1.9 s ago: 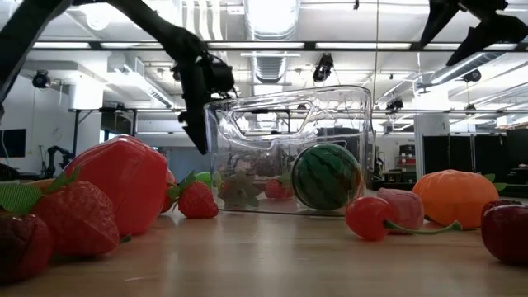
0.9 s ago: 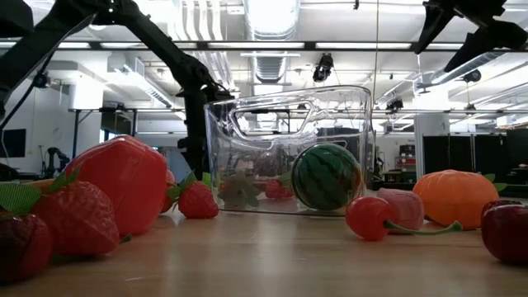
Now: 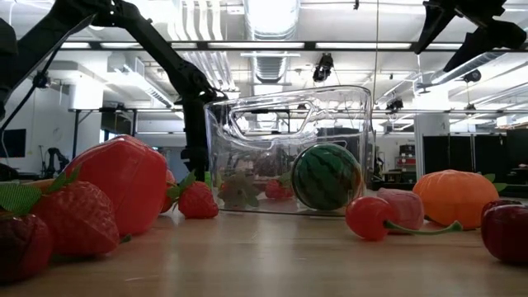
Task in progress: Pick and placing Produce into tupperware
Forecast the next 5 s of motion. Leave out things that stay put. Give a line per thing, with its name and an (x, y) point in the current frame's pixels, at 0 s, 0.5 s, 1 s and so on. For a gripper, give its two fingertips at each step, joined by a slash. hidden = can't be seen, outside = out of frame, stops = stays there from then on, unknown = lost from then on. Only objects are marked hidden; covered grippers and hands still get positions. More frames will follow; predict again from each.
green toy lime: (203, 182) (237, 110) (265, 96) (277, 131) (270, 181) stops
robot's left gripper: (204, 182)/(201, 186) (216, 153)/(216, 154) (270, 64)/(269, 54) (262, 126)/(276, 115) (237, 53)/(239, 21) (170, 47)/(172, 10) (145, 83)/(142, 51) (142, 90)/(138, 61) (141, 90)/(138, 60) (142, 89)/(139, 58) (135, 93)/(130, 59)
robot's right gripper: (417, 55)/(445, 71) (418, 56)/(445, 71) (430, 48)/(450, 70) (428, 40)/(443, 65) (416, 69)/(413, 86) (464, 140)/(435, 149) (502, 161)/(451, 164) (502, 213)/(459, 201) (485, 210)/(460, 203) (443, 126)/(430, 130) (306, 101)/(314, 114)

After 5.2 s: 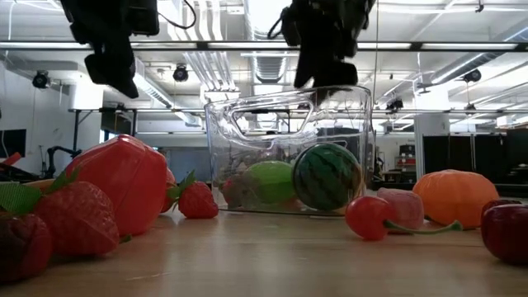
round red toy fruit: (154, 189) (154, 189) (154, 189) (154, 189) (154, 189) (154, 189) (158, 167) (169, 113) (194, 124) (229, 179) (237, 191)
robot's left gripper: (135, 97)/(131, 63) (160, 128)/(145, 104) (144, 163)/(104, 151) (150, 170)/(129, 158) (173, 174)/(161, 170) (162, 196)/(143, 203) (156, 202)/(140, 211) (148, 177)/(131, 184) (264, 61)/(267, 54) (277, 90)/(293, 77) (222, 92)/(229, 82)
robot's right gripper: (299, 89)/(310, 108) (357, 35)/(361, 52) (409, 33)/(414, 44) (437, 49)/(438, 57) (455, 58)/(454, 65) (460, 58)/(460, 66) (460, 60)/(460, 68) (458, 60)/(458, 67) (452, 57)/(452, 64) (456, 41)/(454, 54) (447, 66)/(437, 83)

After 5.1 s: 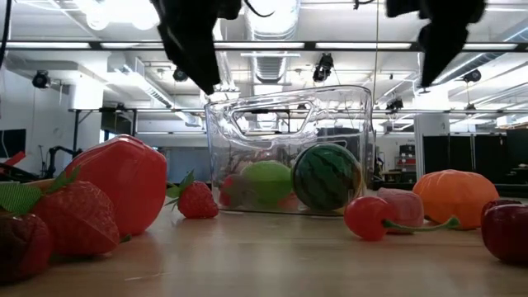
robot's left gripper: (212, 93)/(217, 85) (161, 116)/(156, 111) (107, 152)/(98, 146) (103, 160)/(94, 154) stops
robot's right gripper: (430, 69)/(426, 86) (458, 78)/(441, 107) (525, 28)/(456, 86) outside outside outside outside outside outside (436, 80)/(431, 85) (319, 104)/(326, 111)

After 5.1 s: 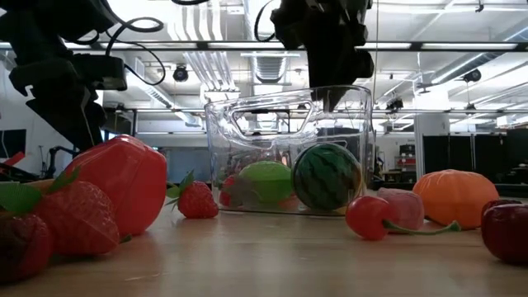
orange toy tangerine: (455, 199) (455, 199) (455, 199) (455, 199) (461, 199) (451, 171) (412, 83) hidden hidden hidden hidden
robot's left gripper: (103, 161)/(92, 154) (103, 162)/(92, 155) (103, 162)/(92, 155) (103, 162)/(91, 156) (103, 162)/(91, 156) (103, 162)/(91, 156) (104, 162)/(92, 155) (108, 160)/(97, 152) (137, 138)/(107, 124) (119, 137)/(41, 111) (107, 160)/(14, 136)
robot's right gripper: (317, 103)/(327, 112) (413, 68)/(397, 92) (473, 133)/(441, 138) (468, 169)/(440, 164) (478, 204)/(449, 190) (470, 205)/(448, 193) (359, 69)/(365, 74) (302, 104)/(323, 112) (319, 56)/(340, 68) (407, 37)/(422, 46) (409, 30)/(421, 35)

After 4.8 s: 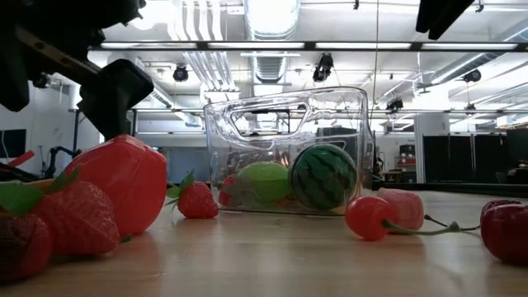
robot's left gripper: (118, 142)/(29, 111) (115, 183)/(52, 181) (120, 197)/(64, 204) (109, 205)/(71, 213) (118, 172)/(94, 176) (237, 64)/(233, 58) (252, 109)/(249, 99) (167, 107)/(147, 90) (101, 150)/(65, 139) (82, 173)/(39, 169) (74, 183)/(29, 182)
robot's right gripper: (418, 35)/(431, 40) (410, 33)/(422, 37) (415, 46)/(426, 46) (415, 47)/(427, 46) (412, 45)/(426, 45) (395, 15)/(419, 26) (398, 27)/(425, 36) (402, 50)/(428, 53) (466, 61)/(442, 86) outside/(455, 137) outside/(490, 200)

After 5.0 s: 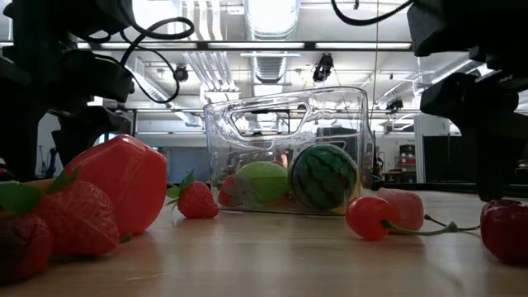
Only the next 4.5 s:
dark red toy cherry: (502, 219) (502, 219) (496, 208) (489, 193) (483, 179) (351, 86) hidden hidden hidden hidden
robot's left gripper: (74, 183)/(29, 182) (74, 183)/(28, 183) (75, 183)/(28, 183) (75, 183)/(28, 183) (75, 183)/(28, 183) (87, 181)/(43, 180) (88, 181)/(46, 180) (135, 154)/(135, 137) (186, 155)/(214, 134) (190, 171)/(208, 169)
robot's right gripper: outside/(490, 200) outside/(467, 213) outside/(480, 226) (522, 242)/(488, 230) (484, 201)/(474, 197) (349, 95)/(353, 97) (303, 103)/(316, 116) (359, 72)/(374, 83) (398, 60)/(404, 67) (400, 41)/(410, 49)

